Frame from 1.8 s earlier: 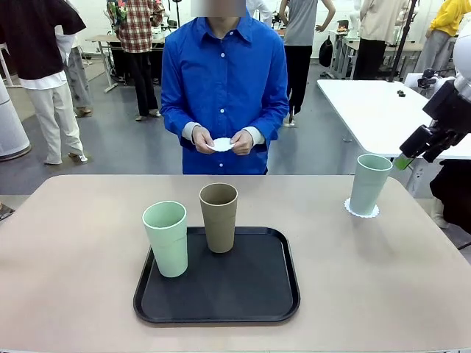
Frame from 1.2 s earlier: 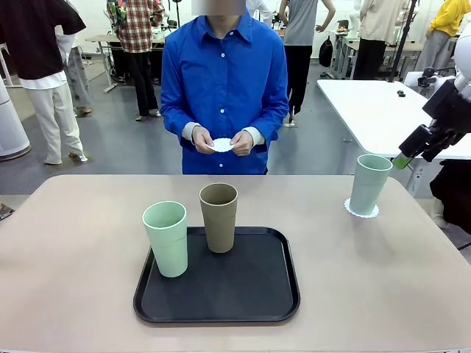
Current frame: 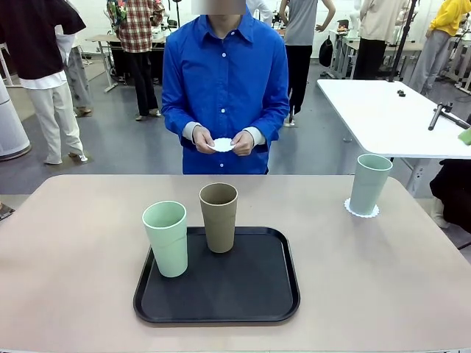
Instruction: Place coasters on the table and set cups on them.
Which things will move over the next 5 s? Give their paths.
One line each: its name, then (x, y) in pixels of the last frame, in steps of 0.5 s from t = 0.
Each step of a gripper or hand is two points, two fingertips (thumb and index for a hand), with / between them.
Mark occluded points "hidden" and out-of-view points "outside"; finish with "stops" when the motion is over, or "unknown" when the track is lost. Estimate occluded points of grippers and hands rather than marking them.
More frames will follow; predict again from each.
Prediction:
white paper coaster: (222, 145) (222, 145) (221, 146) (220, 148) (225, 155) (228, 181) (226, 199) stops
white paper coaster: (222, 145) (222, 145) (220, 146) (218, 148) (215, 144) (212, 141) (211, 141) (209, 142) (204, 144) (205, 144) (212, 144)
hand on the left: (214, 146)/(216, 151) (214, 146)/(216, 151) (212, 145)/(216, 151) (209, 146)/(214, 152) (207, 142)/(214, 148) (204, 139)/(212, 144) (202, 140)/(211, 145) (201, 141)/(209, 146) (196, 143)/(202, 147) (197, 143)/(204, 148) (205, 143)/(211, 148)
hand on the right: (232, 143)/(231, 149) (232, 143)/(231, 149) (231, 143)/(227, 150) (232, 144)/(225, 151) (236, 152)/(230, 159) (237, 175)/(238, 184) (241, 171)/(243, 183) (227, 139)/(222, 151) (207, 139)/(204, 147) (208, 140)/(205, 148) (216, 140)/(212, 148)
robot's right gripper: outside/(460, 144) (469, 158)/outside outside stops

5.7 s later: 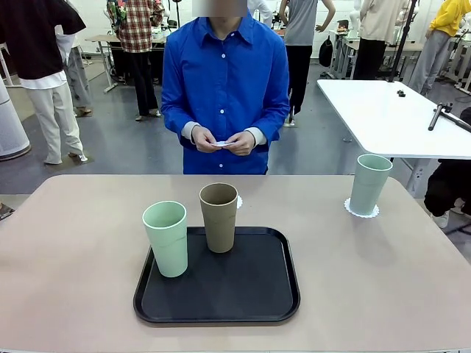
robot's right gripper: outside (427, 106)/(429, 114) (351, 156)/(352, 174) (343, 168)/(342, 185) (344, 165)/(343, 182) (312, 160)/(312, 177) (276, 173)/(277, 194) (276, 187)/(282, 206) (274, 187)/(281, 207) (272, 186)/(276, 205) (256, 206)/(258, 229)

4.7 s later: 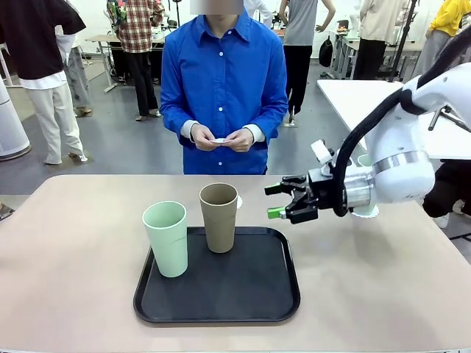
robot's right gripper: (266, 192)/(268, 213) (254, 210)/(256, 234) (248, 214)/(248, 234) (246, 215)/(246, 235) (246, 214)/(246, 235) (243, 210)/(242, 229) (235, 212)/(234, 231) (225, 218)/(226, 238) (221, 217)/(222, 237) (216, 215)/(216, 235) (210, 225)/(211, 232)

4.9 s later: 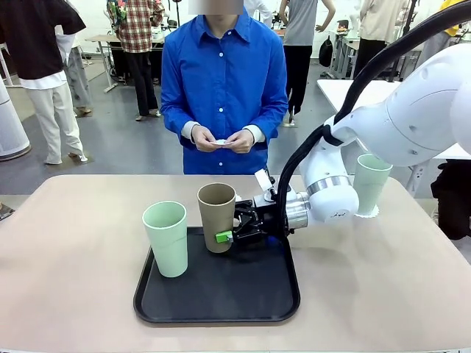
brown cup: (217, 216) (216, 216) (219, 197) (220, 173) (222, 163) (225, 157) (227, 151) (227, 150) (227, 152) (225, 156) (224, 164)
robot's right gripper: (212, 221)/(212, 234) (212, 222)/(213, 235) (213, 208)/(214, 225) (219, 173)/(218, 190) (219, 173)/(217, 189) (228, 162)/(226, 174) (223, 157)/(221, 168) (226, 156)/(227, 166) (226, 156)/(227, 167) (220, 164)/(223, 177) (221, 169)/(224, 181)

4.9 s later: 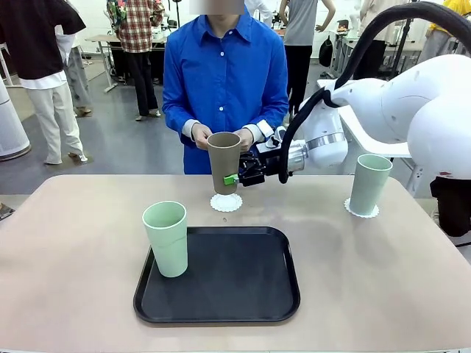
brown cup: (224, 163) (224, 170) (224, 175) (224, 178) stops
robot's right gripper: (220, 168)/(224, 180) (220, 175)/(223, 187) (220, 179)/(223, 191) (220, 182)/(223, 192) (221, 184)/(224, 195) (221, 185)/(226, 198) (221, 184)/(225, 197) (222, 183)/(227, 195) (226, 180)/(232, 192) (234, 177)/(240, 189) (247, 174)/(255, 184)

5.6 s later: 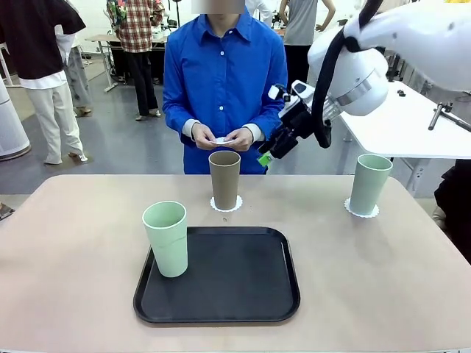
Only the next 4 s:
robot's right gripper: (261, 153)/(260, 163) (270, 164)/(255, 174) (283, 167)/(266, 176) (280, 168)/(264, 177) (280, 168)/(264, 177) (286, 169)/(268, 177) (360, 185)/(330, 189) (412, 199)/(375, 199) (407, 198)/(372, 198)

